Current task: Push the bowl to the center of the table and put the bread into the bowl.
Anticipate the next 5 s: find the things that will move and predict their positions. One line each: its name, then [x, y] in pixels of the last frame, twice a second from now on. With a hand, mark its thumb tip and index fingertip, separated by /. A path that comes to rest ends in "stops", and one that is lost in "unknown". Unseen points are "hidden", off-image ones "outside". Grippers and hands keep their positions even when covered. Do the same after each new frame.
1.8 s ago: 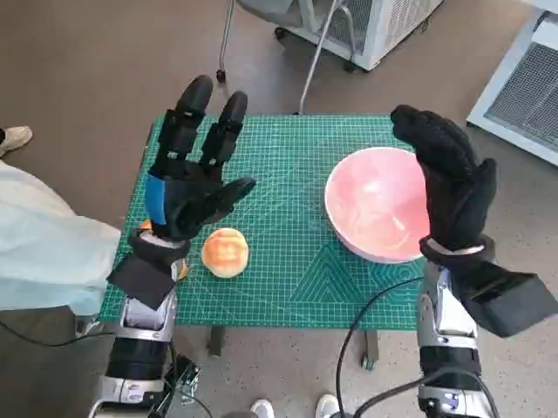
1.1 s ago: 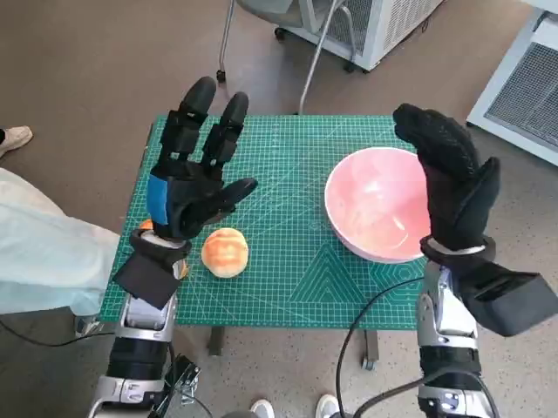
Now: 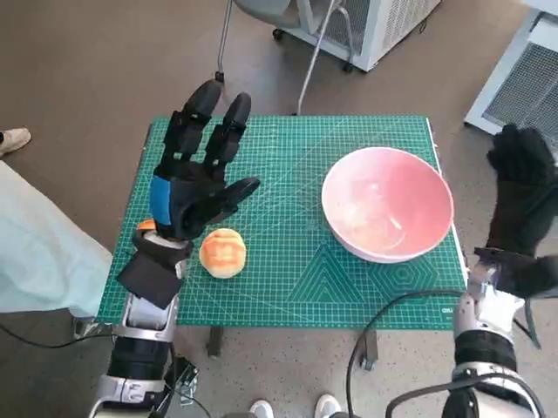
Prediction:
pink bowl: [390, 206] [385, 206] [378, 205] [347, 204] [322, 203] [310, 203] stops
hand on the left: [258, 180]/[246, 95] [253, 180]/[241, 94] [247, 180]/[236, 94] [230, 186]/[214, 101] [217, 192]/[196, 108] [203, 197]/[180, 116] [162, 218]/[151, 139] [108, 232]/[137, 168] [86, 250]/[138, 194] [96, 262]/[153, 211] [116, 268]/[172, 220]
hand on the right: [556, 172]/[528, 130] [537, 167]/[501, 138] [516, 161]/[473, 145] [481, 146]/[440, 132] [452, 134]/[410, 123] [436, 124]/[392, 115] [455, 88]/[404, 76] [456, 104]/[379, 76] [459, 118]/[369, 83] [456, 127]/[363, 91] [454, 136]/[364, 99]

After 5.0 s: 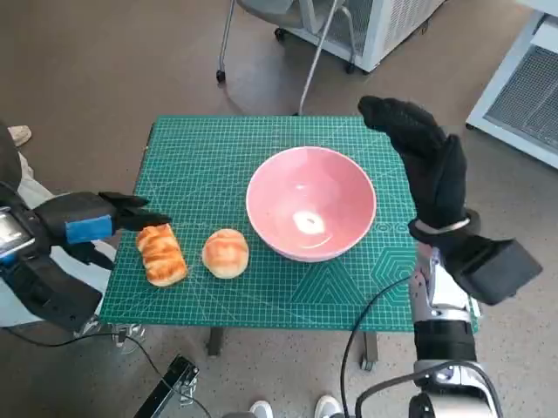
long bread roll: [161, 252] [161, 252] [161, 252] [162, 249] [160, 247] [159, 235] [171, 175] [217, 166] [271, 172] [292, 181] [308, 193]
hand on the left: [115, 268]/[171, 219] [132, 268]/[187, 226] [146, 277]/[200, 238] [150, 269]/[194, 242] [150, 263]/[187, 246] [147, 252]/[186, 233] [156, 195]/[200, 164] [201, 185]/[248, 156] [255, 191]/[303, 165] [277, 200]/[322, 173] [296, 207]/[340, 173]
hand on the right: [453, 136]/[364, 99] [460, 135]/[368, 98] [466, 140]/[371, 103] [470, 140]/[375, 102] [475, 140]/[378, 101] [474, 141]/[377, 102] [473, 142]/[376, 103] [478, 142]/[379, 102] [486, 141]/[384, 101] [490, 146]/[388, 106] [494, 150]/[393, 110]

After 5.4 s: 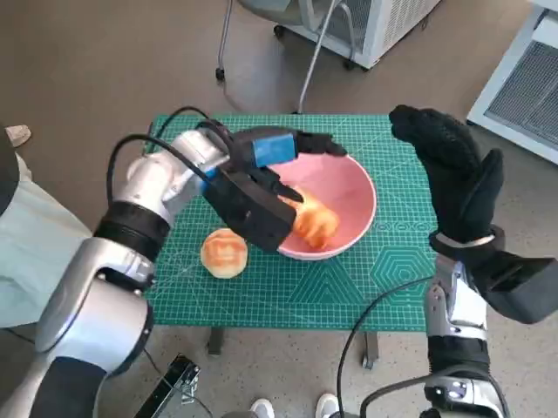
long bread roll: [308, 216] [305, 212] [314, 206] stops
round bread bun: [225, 253] [225, 253] [225, 253] [225, 253] [225, 253] [226, 251] [227, 248] [228, 242] [206, 235] [192, 192] [231, 180]
hand on the left: [303, 200]/[345, 153] [271, 199]/[320, 144] [209, 225]/[259, 173] [195, 247]/[246, 200] [195, 266]/[248, 224] [199, 279]/[252, 241] [211, 279]/[260, 246] [222, 269]/[263, 245] [208, 260]/[238, 245] [196, 219]/[224, 200] [237, 209]/[265, 189]
hand on the right: [497, 150]/[395, 109] [491, 150]/[390, 110] [486, 153]/[387, 113] [484, 153]/[386, 115] [482, 152]/[386, 116] [484, 152]/[388, 117] [490, 154]/[392, 117] [488, 155]/[390, 118] [487, 156]/[391, 119] [481, 157]/[386, 121] [479, 157]/[384, 121]

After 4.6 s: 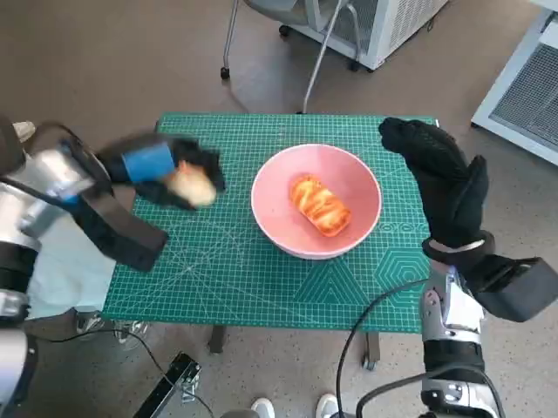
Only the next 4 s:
round bread bun: [189, 182] [242, 179] [286, 178] [295, 188] [295, 223] [296, 225] stops
hand on the left: [194, 209]/[221, 189] [247, 209]/[276, 189] [291, 209]/[321, 190] [296, 212]/[332, 186] [294, 217]/[342, 175] [286, 197]/[322, 143] [278, 176]/[303, 112] [257, 175]/[273, 104] [251, 182]/[263, 114]
hand on the right: [480, 157]/[385, 121] [479, 157]/[384, 121] [481, 157]/[384, 121] [489, 160]/[391, 122] [488, 161]/[391, 123] [489, 153]/[392, 113] [490, 144]/[392, 104] [486, 141]/[394, 96] [482, 139]/[391, 93]

